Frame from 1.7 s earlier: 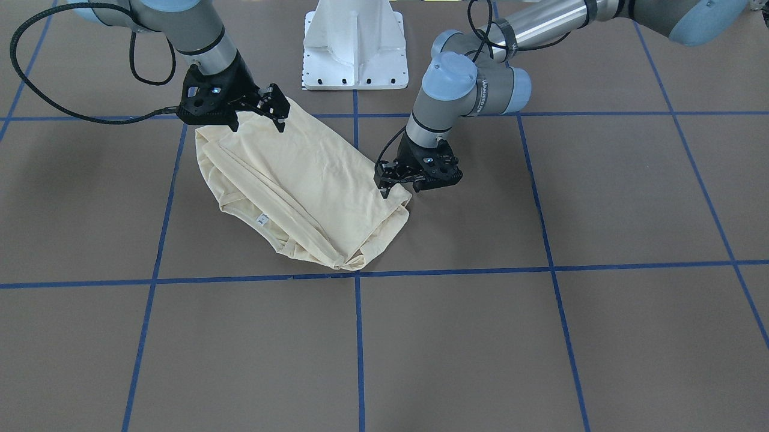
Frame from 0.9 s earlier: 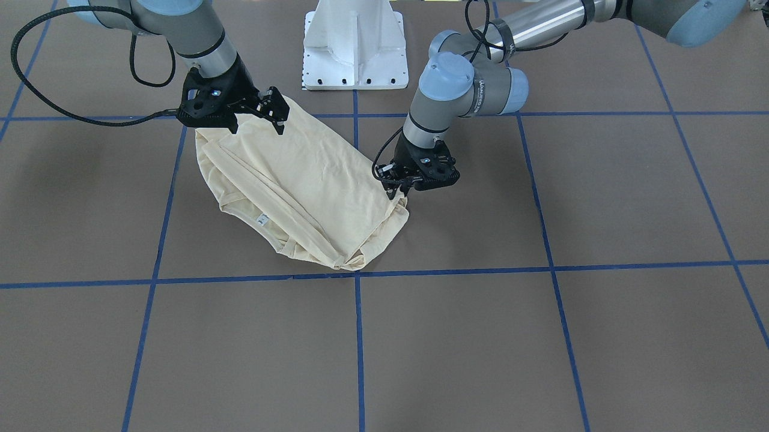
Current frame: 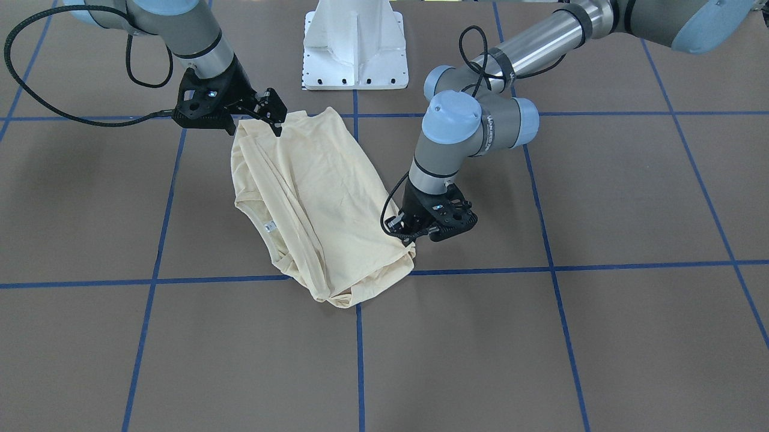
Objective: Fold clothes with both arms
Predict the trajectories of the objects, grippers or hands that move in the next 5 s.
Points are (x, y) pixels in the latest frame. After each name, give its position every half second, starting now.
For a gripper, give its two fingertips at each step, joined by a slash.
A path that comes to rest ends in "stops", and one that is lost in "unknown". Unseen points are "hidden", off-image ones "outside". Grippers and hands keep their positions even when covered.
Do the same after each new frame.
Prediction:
cream shirt: (317, 209) (335, 232) (347, 248) (347, 248) (347, 248) (347, 248) (347, 248) (347, 248) (347, 248) (346, 245) (344, 241)
robot's left gripper: (407, 244)/(406, 244) (415, 285)/(414, 285) (417, 314)/(412, 316) (453, 300)/(413, 309) (478, 260)/(438, 265) stops
robot's right gripper: (278, 133)/(236, 133) (274, 139)/(231, 138) (271, 146)/(228, 144) (279, 152)/(235, 154) (307, 151)/(266, 159) (321, 156)/(288, 164) (316, 159)/(299, 163) (305, 164)/(304, 164) (297, 162)/(296, 162) (281, 149)/(280, 149) (288, 153)/(261, 159)

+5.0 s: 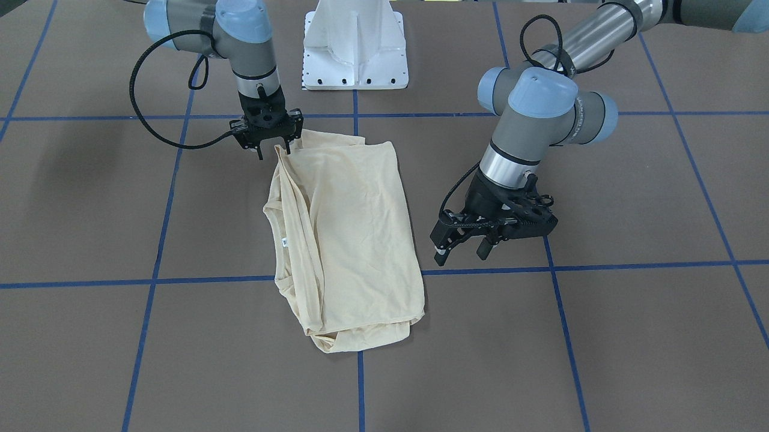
robot's right gripper: (287, 153)/(263, 158) (300, 168)/(259, 176) (303, 181)/(263, 189) (294, 186)/(254, 194) (266, 198)/(224, 205) (249, 210)/(205, 218) (292, 233)/(246, 244) (321, 268)/(276, 281) (319, 272)/(277, 284) (310, 275)/(267, 288) (276, 292)/(231, 307)

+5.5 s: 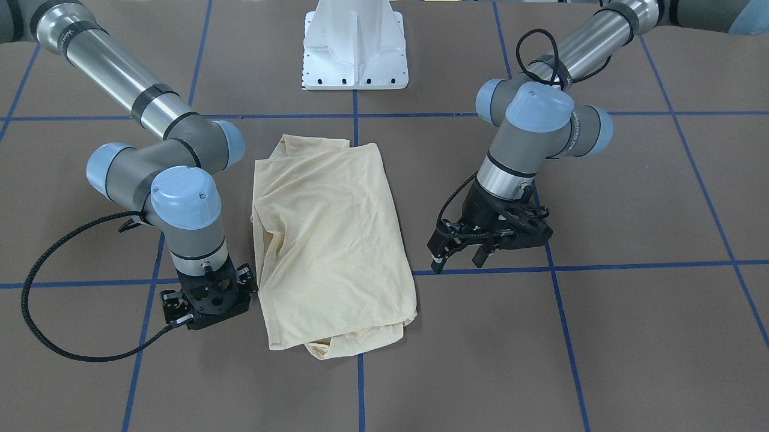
robot's left gripper: (475, 266)/(436, 271) (463, 255)/(424, 257) (433, 216)/(396, 216) (409, 169)/(377, 171) (405, 152)/(373, 153) (407, 153)/(375, 154) (412, 156)/(379, 155) (412, 151)/(378, 150) (414, 153)/(381, 152) stops
robot's right gripper: (241, 306)/(193, 324) (247, 290)/(198, 309) (252, 243)/(206, 255) (272, 209)/(228, 215) (281, 217)/(238, 222) (278, 227)/(246, 230) (283, 238)/(266, 239) (274, 237)/(258, 239) (273, 236)/(264, 237) (278, 234)/(268, 235) (280, 232)/(263, 234)

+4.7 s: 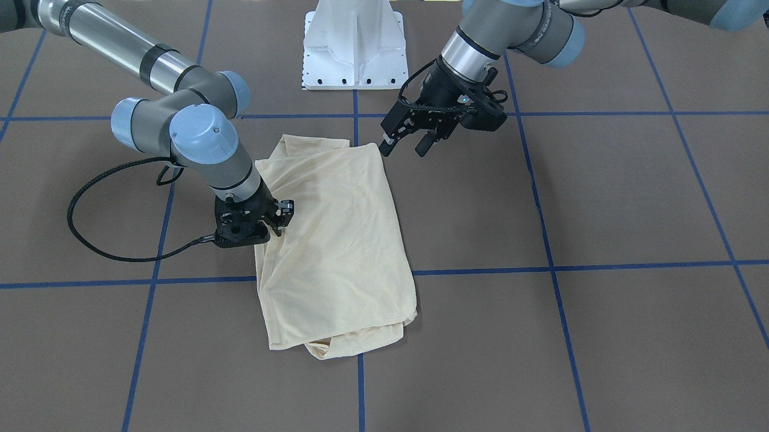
robot's left gripper: (417, 155)/(384, 154) (417, 155)/(383, 154) (417, 155)/(383, 155) (417, 156)/(383, 155) (417, 157)/(384, 156) (418, 157)/(385, 157) (414, 154)/(382, 154) (393, 144)/(363, 148) (391, 160)/(361, 167) (387, 159)/(358, 166) (382, 153)/(352, 159)
robot's right gripper: (279, 233)/(267, 234) (279, 233)/(262, 235) (271, 234)/(271, 234) (269, 234)/(268, 234) (260, 233)/(260, 233) (266, 230)/(246, 233) (275, 218)/(232, 226) (270, 198)/(227, 205) (272, 191)/(230, 198) stops

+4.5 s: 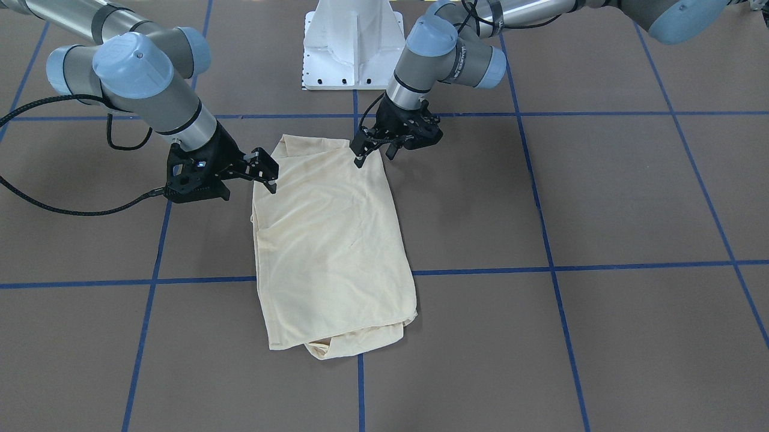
robot's left gripper: (387, 159)/(358, 166) (381, 152)/(352, 158) (379, 149)/(350, 155) (377, 150)/(352, 155) (375, 151)/(352, 155) (370, 150)/(354, 153) (364, 152)/(359, 153) (360, 146)/(359, 146) stops
robot's right gripper: (273, 190)/(231, 197) (273, 190)/(231, 197) (273, 190)/(230, 197) (273, 190)/(230, 197) (272, 191)/(229, 197) (271, 191)/(228, 197) (270, 192)/(227, 198) (276, 187)/(235, 189) (296, 175)/(260, 167) (296, 167)/(261, 154) (300, 158)/(267, 145)

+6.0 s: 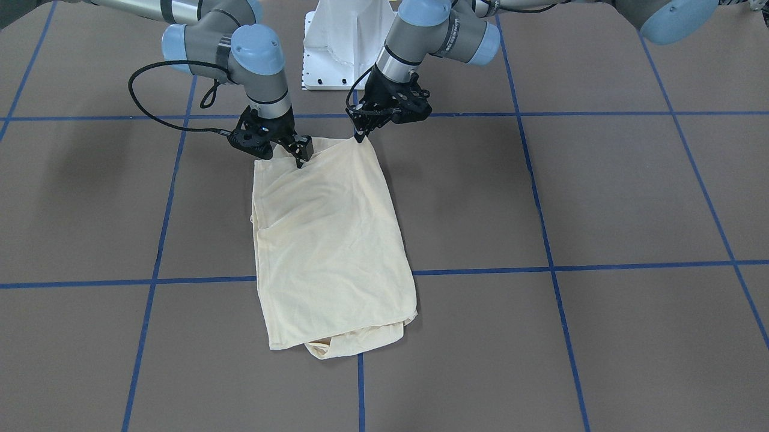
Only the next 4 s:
cream shirt: (330, 247) (330, 247) (330, 247) (330, 245) (329, 241) (329, 210) (332, 187) (337, 203) (341, 220)
robot's left gripper: (359, 141)/(358, 142) (359, 142)/(358, 142) (359, 142)/(358, 142) (358, 142)/(358, 142) (356, 136)/(355, 136) (349, 103)/(349, 103) (347, 80)/(346, 80) (360, 108)/(359, 108) (379, 179)/(378, 179)
robot's right gripper: (300, 165)/(269, 152) (297, 164)/(272, 155) (293, 166)/(275, 159) (283, 163)/(282, 163) (283, 156)/(282, 156) (288, 123)/(288, 123) (290, 115)/(289, 115) (282, 150)/(282, 150) (303, 205)/(303, 205)

